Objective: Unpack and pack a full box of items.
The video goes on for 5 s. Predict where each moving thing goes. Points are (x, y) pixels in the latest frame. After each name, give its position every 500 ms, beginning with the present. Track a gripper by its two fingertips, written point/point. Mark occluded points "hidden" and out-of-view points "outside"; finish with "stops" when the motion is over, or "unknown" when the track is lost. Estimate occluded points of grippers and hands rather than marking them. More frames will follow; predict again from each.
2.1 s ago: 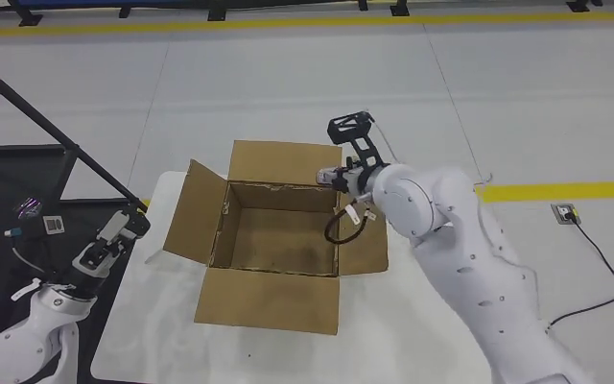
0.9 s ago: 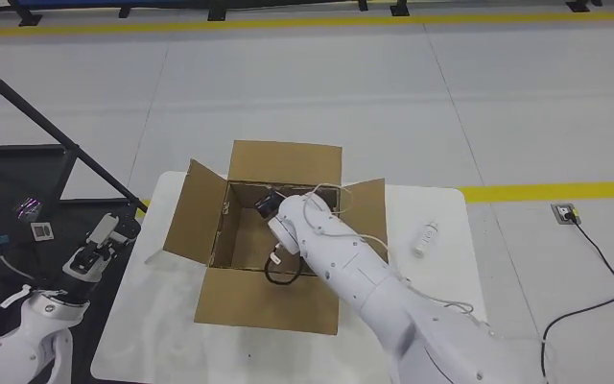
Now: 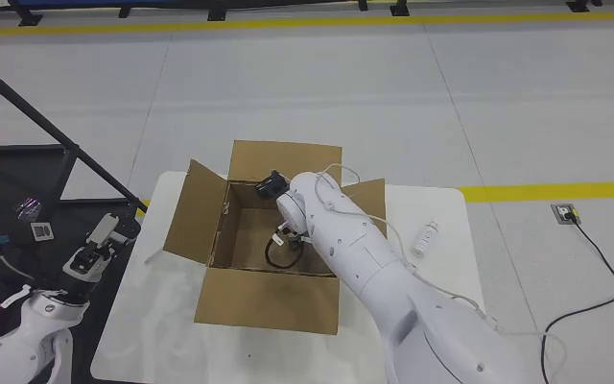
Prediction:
robot's right gripper: (285, 232)/(306, 217) (278, 202)/(313, 184) (328, 159)/(362, 154) (351, 155)/(384, 152) (350, 155)/(386, 152) (350, 148)/(389, 141) (362, 146)/(393, 137) (362, 146)/(393, 137) (350, 143)/(373, 120) (343, 177)/(371, 149) (407, 210)/(458, 197)

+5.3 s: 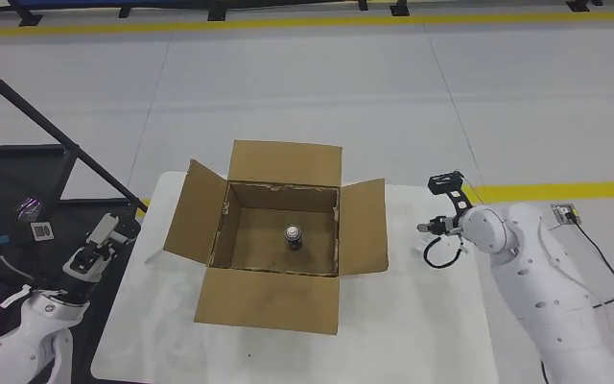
white bottle: (425, 239) (425, 237) (426, 235) (426, 233) (379, 190) (336, 163) (317, 196) (301, 215) (284, 247) (283, 255) (283, 261)
robot's right gripper: (416, 228)/(467, 218) (410, 233)/(454, 233) (416, 237)/(443, 240) (421, 232)/(433, 233) (409, 137)/(422, 136) (329, 180)/(339, 172) (317, 203)/(326, 195) (297, 228)/(304, 217) (289, 256)/(291, 243) (288, 262)/(290, 249) (287, 274)/(289, 250)

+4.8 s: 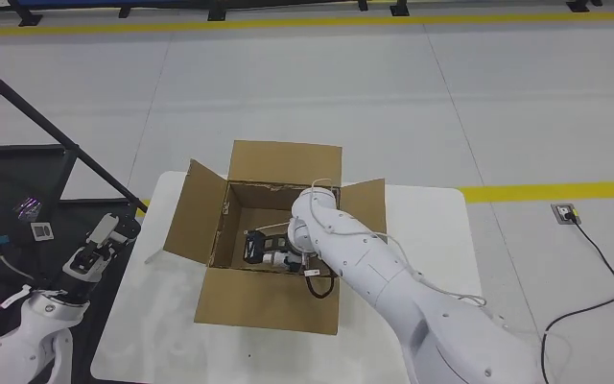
clear tape strip: (169, 244) (169, 244) (169, 244) (174, 245) (181, 247) (185, 246) (189, 246) stops
robot's left gripper: (131, 218)/(111, 217) (131, 218)/(111, 217) (134, 221)/(135, 220) (165, 229)/(169, 227) (194, 233)/(202, 236) (221, 243)/(234, 249) (229, 246)/(245, 252) (233, 248)/(250, 254) (232, 248)/(248, 253) (230, 248)/(247, 250) (221, 243)/(234, 243)
robot's right gripper: (288, 272)/(290, 252) (281, 269)/(283, 245) (246, 235)/(253, 202) (234, 225)/(249, 170) (248, 209)/(263, 156) (314, 226)/(320, 177) (368, 238)/(370, 197) (403, 225)/(389, 207) (385, 214)/(375, 218) (338, 220)/(331, 213) (300, 225)/(307, 223)

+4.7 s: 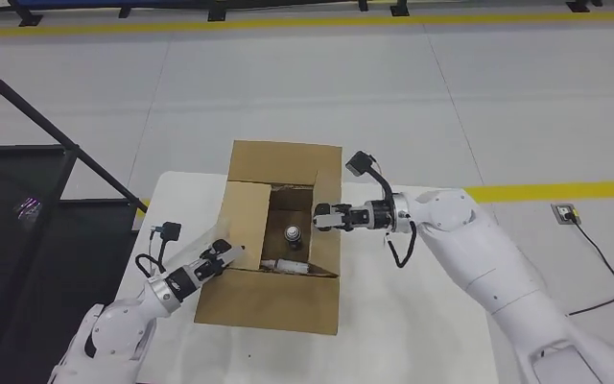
cardboard box: (275, 237) (275, 237) (275, 237) (275, 237) (275, 231) (278, 218) (278, 216) (278, 216) (278, 216) (278, 219) (276, 229)
robot's left gripper: (227, 246)/(243, 247) (212, 236)/(221, 236) (186, 269)/(193, 276) (203, 315)/(207, 326) (206, 306)/(196, 314) (212, 270)/(198, 278) (212, 263)/(201, 268) (218, 252)/(214, 253) (217, 247)/(218, 245) (217, 246)/(219, 242) (221, 245)/(225, 240)
robot's right gripper: (316, 222)/(316, 217) (293, 228)/(304, 226) (284, 239)/(303, 235) (281, 235)/(301, 231) (284, 221)/(301, 219) (321, 159)/(335, 172) (321, 159)/(335, 173) (321, 153)/(340, 168) (328, 150)/(355, 168) (325, 151)/(342, 171) (341, 147)/(339, 167)

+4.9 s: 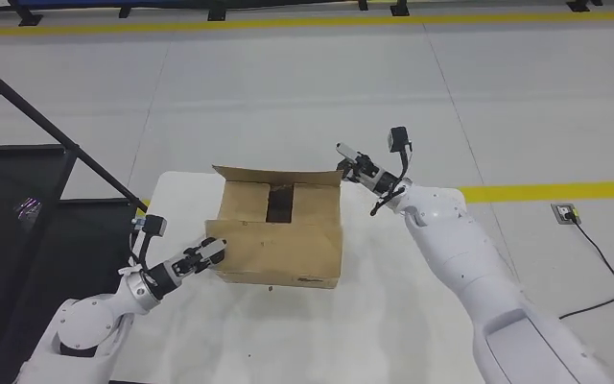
clear tape strip: (191, 246) (191, 246) (191, 246) (191, 246) (191, 246) (191, 246) (189, 247) (177, 239) (163, 227) (151, 218) (155, 225)
robot's left gripper: (220, 246)/(224, 242) (224, 243)/(232, 235) (226, 241)/(235, 231) (228, 241)/(237, 231) (186, 221)/(178, 206) (154, 233)/(129, 210) (180, 266)/(158, 238) (201, 253)/(178, 222) (175, 221)/(140, 199) (162, 210)/(125, 193) (160, 215)/(129, 198)
robot's right gripper: (339, 145)/(340, 166) (335, 161)/(333, 179) (319, 182)/(327, 204) (314, 194)/(322, 214) (313, 203)/(323, 222) (312, 204)/(323, 223) (312, 204)/(323, 223) (312, 204)/(323, 223) (312, 204)/(323, 223) (312, 204)/(323, 223) (307, 210)/(317, 224)

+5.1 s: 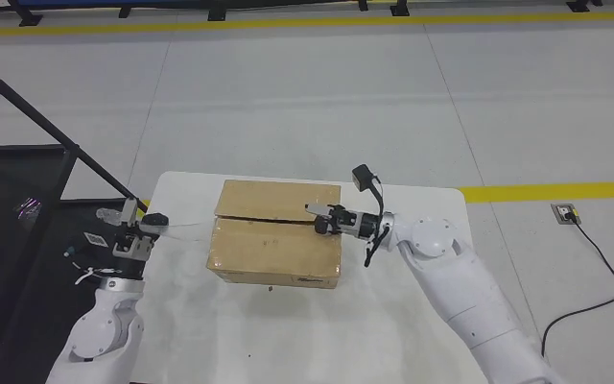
clear tape strip: (155, 227) (158, 230) (168, 239) (173, 243) (183, 246) (188, 247) (171, 240) (158, 224) (159, 212) (173, 201) (198, 193)
robot's left gripper: (160, 216)/(129, 199) (160, 221)/(131, 202) (169, 238)/(147, 213) (171, 249)/(156, 219) (183, 256)/(171, 227) (199, 257)/(189, 228) (190, 237)/(169, 214) (182, 220)/(161, 200) (187, 209)/(172, 191) (208, 206)/(211, 193) (233, 209)/(245, 198)
robot's right gripper: (307, 206)/(317, 221) (318, 195)/(320, 212) (300, 209)/(313, 229) (300, 208)/(313, 228) (300, 207)/(312, 227) (299, 208)/(312, 228) (300, 209)/(312, 229) (301, 210)/(313, 229) (302, 212)/(314, 230) (306, 212)/(317, 231) (309, 211)/(319, 230)

